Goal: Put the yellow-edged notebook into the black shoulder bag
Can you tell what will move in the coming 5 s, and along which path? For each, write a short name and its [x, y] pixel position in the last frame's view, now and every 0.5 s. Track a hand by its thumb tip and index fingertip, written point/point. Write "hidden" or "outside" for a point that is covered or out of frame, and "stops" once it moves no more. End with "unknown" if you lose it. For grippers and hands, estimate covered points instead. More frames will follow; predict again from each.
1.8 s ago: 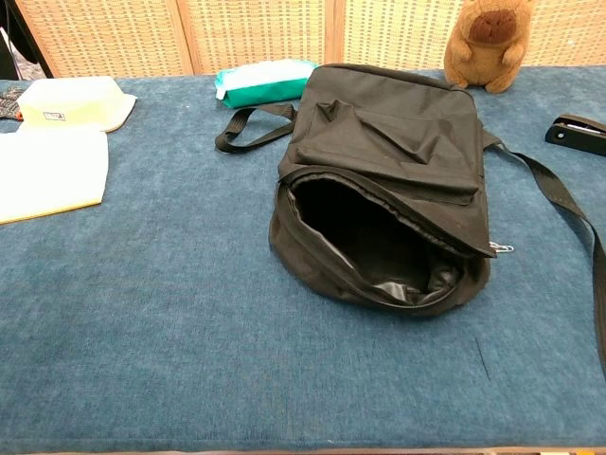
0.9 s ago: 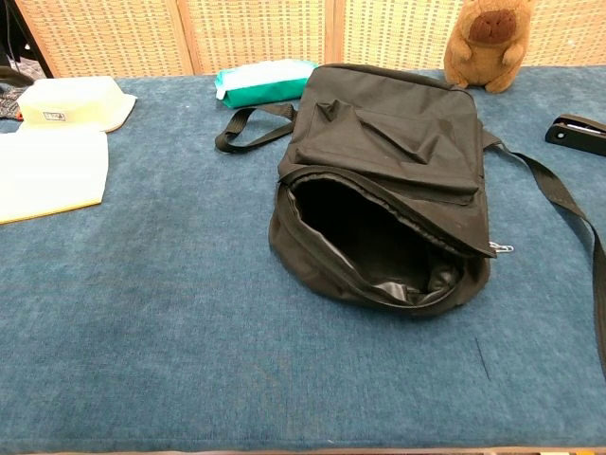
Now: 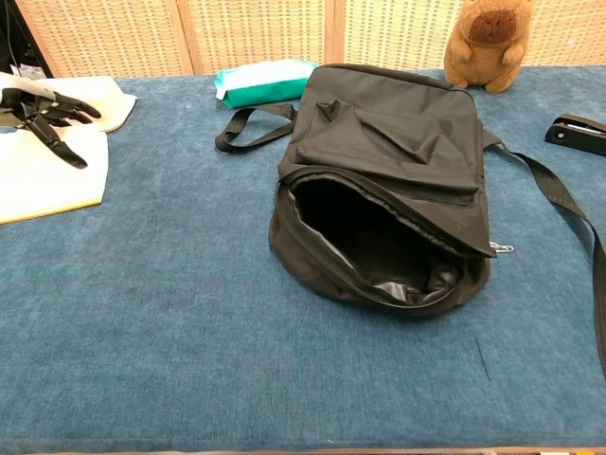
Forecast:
yellow-edged notebook: [34, 176] [34, 181] [32, 185] [34, 190] [40, 188] [40, 164] [39, 125] [36, 98] [34, 95] [35, 90] [53, 70]
left robot hand: [85, 166]/[100, 117] [82, 171]/[99, 119] [86, 167]/[100, 142] [94, 163]/[101, 154] [103, 151]/[102, 141] [98, 117]/[95, 106] [87, 69]/[80, 58] [75, 42]/[67, 31] [70, 41]/[61, 30] [69, 35]/[58, 25] [81, 9]/[72, 5]
right robot hand: outside outside outside outside outside outside outside [549, 209]/[508, 94] [448, 238]/[412, 117] [384, 232]/[362, 134] [416, 141]/[409, 106]

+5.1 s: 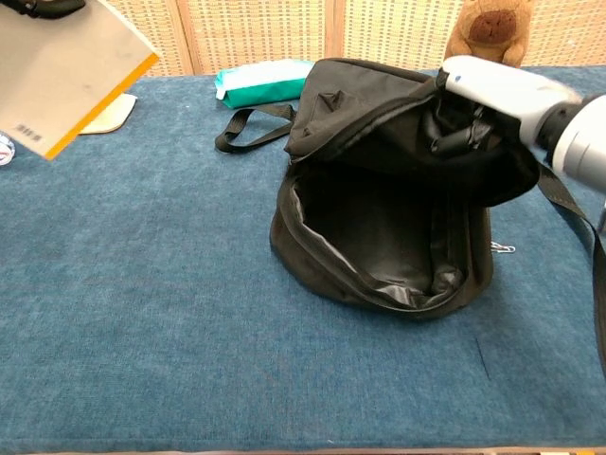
yellow-edged notebook: [57, 65] [153, 74] [291, 123] [395, 169] [417, 206] [398, 220] [381, 213] [373, 198] [373, 183] [367, 178] [365, 182]
black shoulder bag: [389, 186] [394, 178] [395, 175] [397, 172] [398, 169] [393, 171] [383, 171] [380, 166] [383, 168] [387, 171] [389, 173]
left robot hand: [84, 3]/[76, 0] [181, 18]/[167, 8] [316, 94]/[306, 78] [422, 168]/[419, 148] [447, 220]/[452, 211] [425, 241]/[430, 251] [418, 253]/[420, 268] [412, 249]/[416, 263] [387, 220]/[386, 231] [353, 202]/[423, 202] [359, 231]/[490, 187]
right robot hand: [426, 119]/[422, 98] [433, 75]/[432, 50] [432, 65]/[430, 38] [437, 52]/[435, 24] [442, 43]/[440, 17] [415, 56]/[410, 30] [367, 61]/[356, 36] [351, 45]/[338, 23] [364, 49]/[350, 29] [375, 54]/[361, 34] [386, 55]/[374, 34]

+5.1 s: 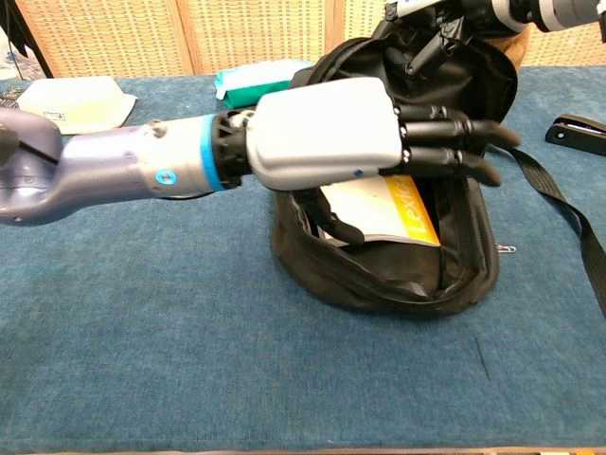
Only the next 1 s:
black shoulder bag: [389, 173] [389, 181] [385, 189]
left robot hand: [363, 239]/[499, 184] [250, 180]/[341, 72] [133, 77]/[187, 12]
right robot hand: [388, 55]/[377, 34] [422, 77]/[414, 56] [427, 178]/[376, 136]

